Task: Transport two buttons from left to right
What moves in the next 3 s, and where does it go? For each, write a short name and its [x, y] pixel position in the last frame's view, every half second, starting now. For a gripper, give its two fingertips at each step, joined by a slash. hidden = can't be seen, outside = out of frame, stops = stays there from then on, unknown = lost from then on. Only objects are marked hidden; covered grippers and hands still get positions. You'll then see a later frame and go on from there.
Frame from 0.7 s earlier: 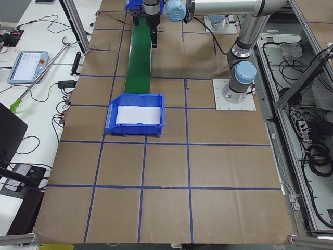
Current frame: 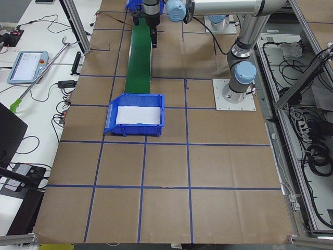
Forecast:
robot's right gripper: [145, 2]/outside [145, 1]/outside outside outside outside outside outside

